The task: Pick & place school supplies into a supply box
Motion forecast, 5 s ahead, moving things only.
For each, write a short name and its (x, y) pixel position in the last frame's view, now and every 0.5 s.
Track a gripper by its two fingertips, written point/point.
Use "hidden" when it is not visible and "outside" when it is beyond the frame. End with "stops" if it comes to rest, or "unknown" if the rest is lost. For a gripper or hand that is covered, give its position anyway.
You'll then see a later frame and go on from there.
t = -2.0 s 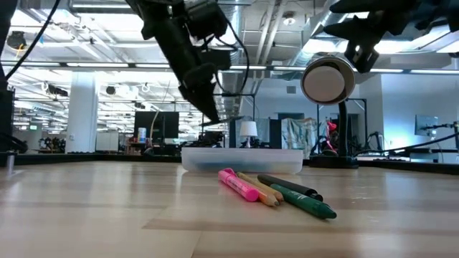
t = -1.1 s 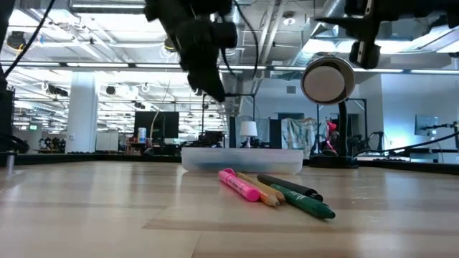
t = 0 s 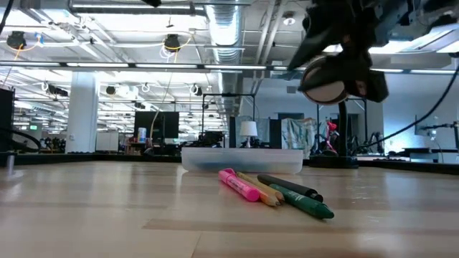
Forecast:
green marker: (301, 201) (303, 201) (302, 201) (301, 201) (301, 201) (301, 201) (301, 201) (301, 201) (297, 201) (291, 201) (288, 201)
robot's left gripper: (161, 8)/(161, 3) outside stops
robot's right gripper: (289, 67)/(297, 85) (285, 108)/(299, 118) (278, 137)/(295, 145) (277, 167)/(294, 174) (274, 166)/(291, 172) (277, 169)/(293, 174) (272, 165)/(288, 171) (274, 166)/(290, 171) (276, 172)/(293, 177) (280, 177)/(297, 183) (275, 174)/(292, 181)

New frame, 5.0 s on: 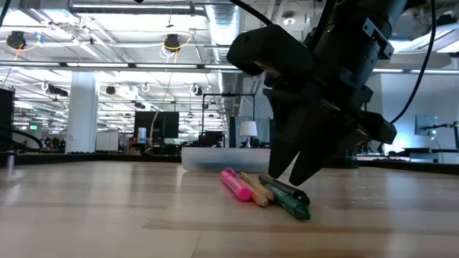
black pen: (283, 188) (283, 188) (283, 188) (293, 189) (291, 189) (290, 189) (301, 183) (306, 185) (321, 168) (339, 145) (357, 122)
pink highlighter: (235, 184) (235, 184) (235, 184) (235, 184) (235, 184) (235, 184) (235, 184) (209, 185) (203, 186) stops
orange-tan wooden pencil: (250, 191) (250, 191) (250, 191) (250, 191) (250, 191) (250, 191) (250, 191) (224, 189) (219, 189) stops
yellow wooden pencil: (257, 187) (257, 187) (257, 187) (257, 187) (257, 187) (257, 187) (255, 188) (255, 189) (252, 189) (248, 188) (245, 188)
robot's right gripper: (275, 174)/(292, 181) (269, 171)/(286, 179) (271, 173)/(288, 179) (281, 178)/(297, 183) (299, 182)/(315, 185) (264, 159)/(281, 167) (263, 168)/(281, 175) (282, 200)/(299, 204) (309, 203)/(314, 204) (323, 187)/(324, 187) (334, 131)/(334, 132)

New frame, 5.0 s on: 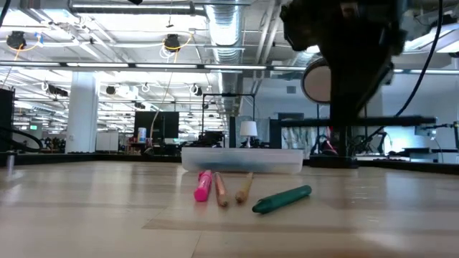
black pen: (357, 122) (288, 110) (256, 118) (250, 133) (248, 141) (247, 150) (246, 159) (245, 164) stops
robot's left gripper: (141, 3)/outside (144, 0)/outside outside (142, 1)/outside (142, 2)/outside (139, 5)/outside outside (165, 81)/(170, 71) (180, 112)/(191, 95) (183, 185)/(208, 168) (191, 171)/(213, 162)
robot's right gripper: (334, 131)/(334, 132) (277, 107)/(278, 107) (239, 101)/(240, 101) (239, 136)/(240, 136) (245, 140)/(248, 141) (247, 84)/(251, 87) (282, 12)/(286, 19) outside/(346, 5) outside/(357, 6) (357, 1)/(361, 8) (359, 2)/(363, 9)

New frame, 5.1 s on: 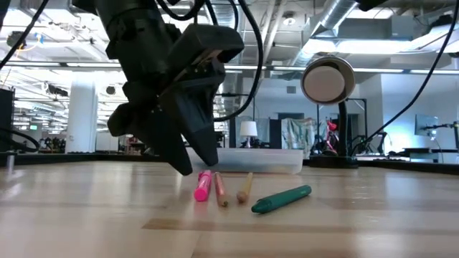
pink highlighter: (203, 186) (186, 184) (159, 179) (161, 178) (164, 178) (165, 178) (168, 177) (168, 177) (186, 156) (209, 129) (225, 116)
orange-tan wooden pencil: (220, 189) (224, 189) (232, 189) (234, 189) stops
robot's left gripper: (191, 171)/(213, 162) (191, 189)/(209, 188) (153, 182)/(155, 188) (142, 184)/(140, 187) (150, 186)/(142, 191) (155, 188)/(147, 191) (152, 188)/(150, 189) (151, 188)/(149, 189) (149, 177)/(148, 177) (177, 138)/(176, 138) (221, 119)/(222, 119)
robot's right gripper: (359, 2)/(363, 9) (359, 5)/(363, 11) (358, 6)/(362, 12) (358, 5)/(362, 12) (359, 10)/(363, 15) (359, 22)/(364, 27) (358, 20)/(363, 26) (357, 18)/(361, 24) stops

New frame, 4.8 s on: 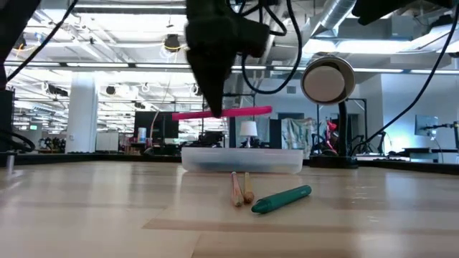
pink highlighter: (222, 113) (230, 120) (237, 128) (239, 138) (240, 150) (240, 161) stops
orange-tan wooden pencil: (236, 189) (236, 189) (237, 189) (236, 189) (236, 189) (235, 189) (231, 189) (226, 189) stops
robot's left gripper: (214, 117)/(213, 117) (239, 120)/(240, 120) (237, 125)/(237, 125) (228, 129)/(228, 129) (227, 49)/(225, 43) outside outside outside stops
robot's right gripper: (356, 17)/(361, 23) (354, 13)/(358, 20) (352, 10)/(357, 17) (350, 6)/(354, 14) outside (302, 5)/(296, 17) (302, 99)/(291, 105) (295, 140)/(281, 140) (274, 152)/(252, 150) (292, 194)/(264, 186) (301, 206)/(282, 199)

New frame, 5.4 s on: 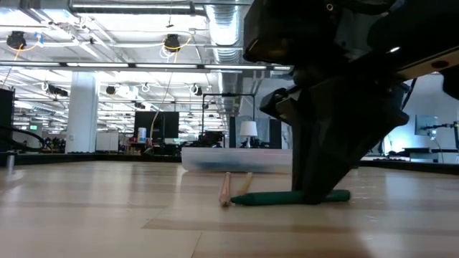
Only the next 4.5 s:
green marker: (291, 198) (311, 174) (330, 150) (326, 132) (267, 134) (264, 147) (264, 163) stops
robot's left gripper: outside outside outside outside outside outside outside outside (183, 15)/(174, 5) (205, 118)/(209, 114)
robot's right gripper: (332, 216)/(324, 213) (452, 246)/(445, 244) (445, 208)/(444, 208) (323, 126)/(323, 126) (267, 134)/(267, 134) (266, 135)/(267, 136) (261, 125)/(267, 127) (274, 20)/(278, 31) outside outside

